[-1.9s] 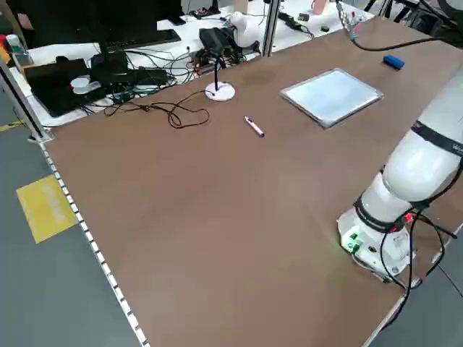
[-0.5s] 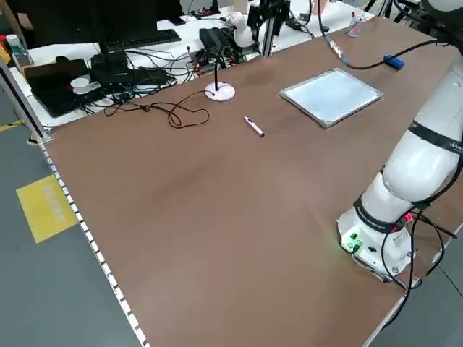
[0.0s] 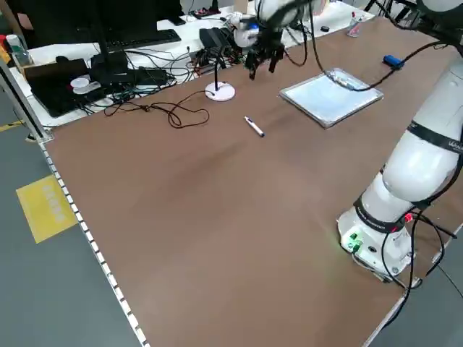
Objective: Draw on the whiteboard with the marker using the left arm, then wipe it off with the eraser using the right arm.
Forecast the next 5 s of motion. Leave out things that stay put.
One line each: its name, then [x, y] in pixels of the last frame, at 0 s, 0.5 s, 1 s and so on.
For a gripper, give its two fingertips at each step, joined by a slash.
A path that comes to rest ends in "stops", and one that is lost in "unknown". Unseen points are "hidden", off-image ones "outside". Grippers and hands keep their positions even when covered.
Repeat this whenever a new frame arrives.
white marker with blue cap: [254, 127] [254, 127] [254, 127] [254, 127] [254, 127] [254, 127] [254, 127] [254, 128] [270, 111] [291, 90] [307, 78]
left gripper: [252, 79]/[271, 72] [251, 94]/[269, 87] [250, 109]/[266, 103] [249, 124]/[263, 119] [250, 129]/[263, 123] [251, 131]/[262, 126] [252, 131]/[260, 127] [253, 131]/[259, 128] [271, 114]/[273, 111] [293, 93]/[292, 90] [310, 80]/[307, 76]

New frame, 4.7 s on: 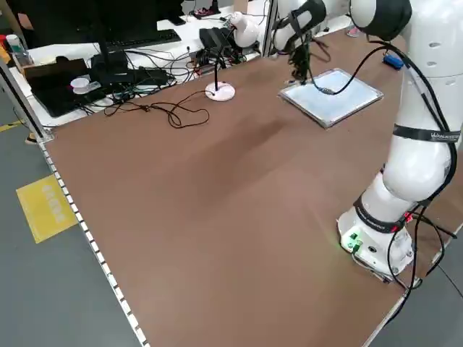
white marker with blue cap: [299, 82] [313, 75] [326, 69] hidden hidden hidden hidden hidden hidden hidden hidden
left gripper: [302, 85]/[300, 81] [316, 77]/[312, 73] [329, 69]/[325, 66] [335, 72]/[332, 69] [340, 78]/[336, 75] [343, 83]/[339, 81] [344, 85]/[340, 83] [344, 86]/[340, 84] [344, 87]/[341, 85] [342, 87]/[338, 84] [339, 87]/[335, 84]

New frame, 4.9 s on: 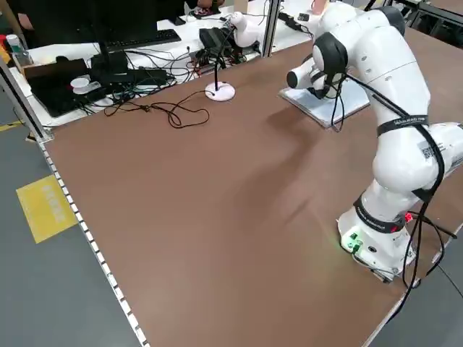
white marker with blue cap: hidden hidden hidden hidden [330, 82] [326, 72] [322, 63] [313, 62] [296, 71] [277, 83] [258, 95]
left gripper: [339, 87]/[336, 84] [338, 87]/[334, 84] [336, 87]/[333, 84] [334, 87]/[331, 84] [332, 82]/[328, 79] [329, 71]/[326, 68] [325, 62]/[322, 59] [313, 63]/[315, 61] [296, 73]/[299, 70] [277, 85]/[281, 82] [258, 97]/[263, 94]

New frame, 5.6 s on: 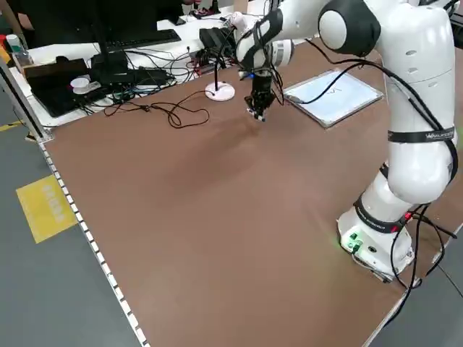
white marker with blue cap: [256, 115] [256, 118] [256, 121] [255, 124] [253, 124] stops
blue eraser: hidden hidden hidden hidden hidden hidden hidden hidden hidden [389, 60] [379, 55]
left gripper: [256, 118]/[260, 115] [256, 121]/[260, 118] [256, 124]/[260, 121] [256, 127]/[260, 124] [254, 128]/[264, 125] [251, 125]/[265, 121] [249, 119]/[265, 115] [247, 92]/[264, 88] [245, 59]/[263, 55] [246, 30]/[265, 26] [251, 15]/[271, 12]
right gripper: outside outside outside outside outside outside outside outside outside [385, 59]/[393, 56] [374, 54]/[382, 51]

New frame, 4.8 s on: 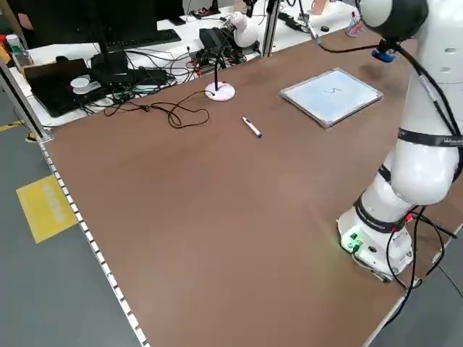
blue eraser: [383, 56] [372, 54] [361, 55] [355, 66] [350, 75] [347, 79] [345, 83] [344, 86] [340, 88] [335, 90] [333, 93]
left gripper: [249, 17]/[269, 13] [253, 13]/[274, 9] [258, 11]/[279, 7] [263, 16]/[284, 12] [267, 20]/[287, 16] [264, 22]/[285, 18] [263, 23]/[284, 19] stops
right gripper: [379, 55]/[387, 51] [367, 53]/[375, 49] [356, 53]/[364, 50] [350, 64]/[358, 61] [344, 74]/[352, 70] [341, 78]/[349, 74] [339, 81]/[347, 78] [338, 84]/[346, 81] [333, 86]/[341, 83] [329, 89]/[337, 85] [327, 92]/[335, 88]

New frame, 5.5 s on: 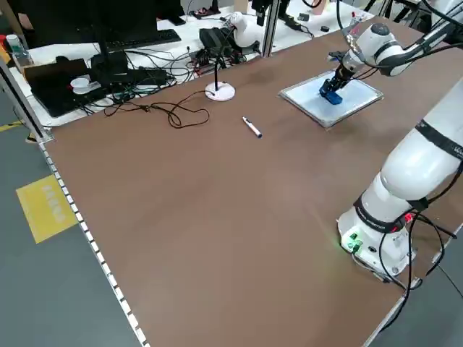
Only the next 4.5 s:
blue eraser: [331, 96] [337, 81] [344, 65] [347, 66] [347, 76] [344, 83] [339, 87] [335, 91] [333, 95] [333, 98]
right gripper: [325, 95]/[333, 91] [331, 79]/[339, 75] [337, 63]/[345, 60] [340, 64]/[348, 60] [340, 74]/[348, 71] [337, 81]/[345, 78] [333, 85]/[340, 82] [329, 90]/[337, 86] [327, 94]/[335, 90] [326, 96]/[334, 93]

